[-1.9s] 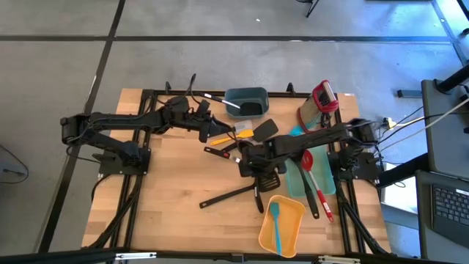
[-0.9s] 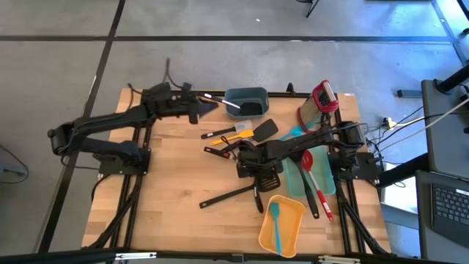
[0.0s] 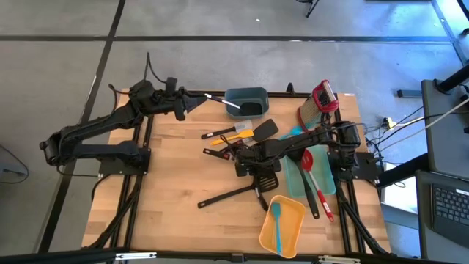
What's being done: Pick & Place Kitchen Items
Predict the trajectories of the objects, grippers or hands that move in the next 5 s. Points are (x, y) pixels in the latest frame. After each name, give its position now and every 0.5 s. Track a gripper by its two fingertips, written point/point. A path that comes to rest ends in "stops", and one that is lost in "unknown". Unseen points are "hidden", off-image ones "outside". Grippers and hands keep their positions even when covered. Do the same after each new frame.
black serving spoon: (256, 178) (248, 171) (249, 158) (279, 173) (316, 186) (328, 187) (327, 186) (326, 183) (325, 181) stops
robot's right gripper: (253, 174)/(254, 174) (244, 165)/(245, 165) (244, 151)/(245, 151) (274, 163)/(276, 163) (315, 175)/(316, 175) (327, 179)/(328, 180) (326, 182)/(327, 183) (326, 179)/(327, 179) (325, 177)/(326, 177) (323, 175)/(325, 176) (320, 173)/(330, 177)

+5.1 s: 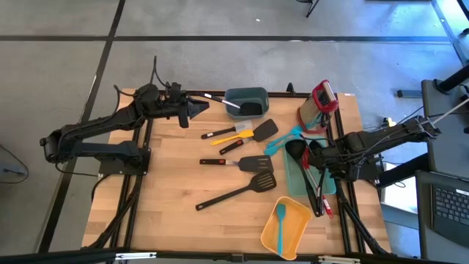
robot's left gripper: (209, 103)/(209, 105) (209, 103)/(209, 105) (209, 103)/(209, 105) (209, 103)/(209, 105) (209, 104)/(209, 106) (209, 104)/(209, 106) (209, 104)/(209, 106) (209, 104)/(209, 106) (209, 105)/(209, 107) (208, 111)/(209, 113) (215, 119)/(217, 120)
robot's right gripper: (320, 173)/(330, 177) (323, 174)/(325, 174) (323, 173)/(323, 174) (322, 167)/(322, 167) (323, 171)/(323, 171) (322, 171)/(322, 171) (320, 173)/(320, 173) (320, 152)/(320, 152) (296, 136)/(296, 136) (279, 125)/(279, 125) (283, 124)/(283, 124)

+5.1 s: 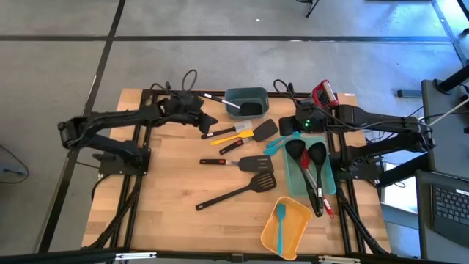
robot's left gripper: (216, 120)/(218, 122) (218, 125)/(219, 126) (219, 125)/(221, 127) (223, 133)/(224, 135) (234, 134)/(234, 138) (233, 132)/(234, 140) (233, 134)/(234, 141) (235, 133)/(236, 140) (236, 135)/(237, 141) (234, 138)/(234, 138) (232, 135)/(232, 135)
robot's right gripper: (283, 123)/(283, 123) (284, 118)/(284, 118) (276, 123)/(276, 123) (270, 128)/(270, 128) stops

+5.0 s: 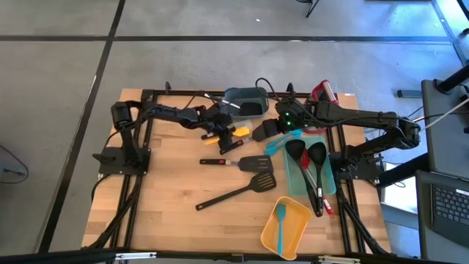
yellow silicone spatula: (229, 136) (232, 130) (233, 128) (233, 128) (233, 127) (230, 128) (229, 127) (236, 117) (242, 107) (246, 116) (249, 120)
robot's left gripper: (232, 135)/(232, 135) (234, 124)/(234, 124) (231, 125)/(231, 125) (228, 128)/(230, 132) (227, 125)/(230, 133) (226, 129)/(227, 130) (229, 129)/(229, 129) (236, 118)/(236, 118) (241, 111)/(241, 111) (246, 120)/(246, 120) (248, 123)/(248, 122)
robot's right gripper: (267, 129)/(267, 129) (259, 132)/(262, 132) (259, 140)/(266, 140) (250, 136)/(256, 137) (250, 137)/(256, 138) (250, 138)/(255, 138) (248, 138)/(254, 139) (242, 132)/(246, 134) (244, 122)/(245, 125) (246, 115)/(246, 117) (247, 114)/(247, 114)

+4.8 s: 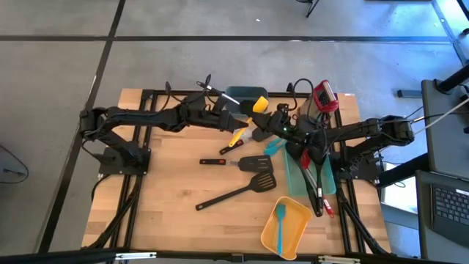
yellow silicone spatula: (249, 121) (249, 120) (250, 152) (266, 207) (276, 231) (279, 232) (282, 232) (280, 233) stops
robot's left gripper: (248, 124)/(248, 124) (248, 121)/(248, 121) (231, 99)/(227, 98) (219, 113)/(216, 115) (217, 130)/(214, 132) (218, 138)/(216, 140) (219, 137)/(217, 140) (219, 139)/(217, 142) stops
robot's right gripper: (248, 112)/(247, 114) (247, 115)/(247, 115) (244, 146)/(244, 147) (264, 197)/(264, 197) (272, 230)/(273, 230) (286, 222)/(287, 222) (280, 227)/(281, 227) (279, 229)/(280, 229) (277, 228)/(282, 229) (273, 220)/(280, 222) (275, 204)/(278, 204)

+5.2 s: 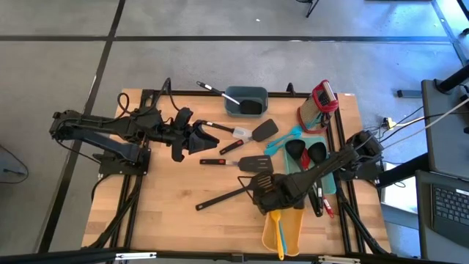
yellow silicone spatula: (277, 232) (273, 227) (271, 226) (270, 224) (265, 227) (259, 229) (258, 227) (254, 224) (250, 223) stops
orange plastic tray: (284, 226) (278, 220) (276, 220) (273, 219) (268, 221) (263, 224) (262, 222) (258, 219) (253, 217) stops
teal silicone brush: (280, 227) (275, 222) (273, 221) (270, 220) (266, 223) (262, 225) (261, 224) (256, 221) (252, 220) stops
robot's left gripper: (219, 141)/(217, 144) (219, 141)/(217, 145) (219, 142)/(217, 146) (218, 146)/(216, 150) (218, 147)/(216, 150) (218, 148)/(216, 151) (218, 149)/(216, 152) (218, 150)/(216, 154) (217, 154)/(215, 157) (217, 156)/(215, 160) (210, 160)/(210, 164)
robot's right gripper: (272, 203)/(274, 203) (261, 201)/(263, 201) (263, 204)/(265, 205) (274, 231)/(275, 231) (261, 243)/(262, 243) (247, 229)/(248, 229) (256, 215)/(257, 215) (244, 205)/(245, 205) (234, 209)/(235, 209) (225, 182)/(227, 181) (253, 163)/(254, 163)

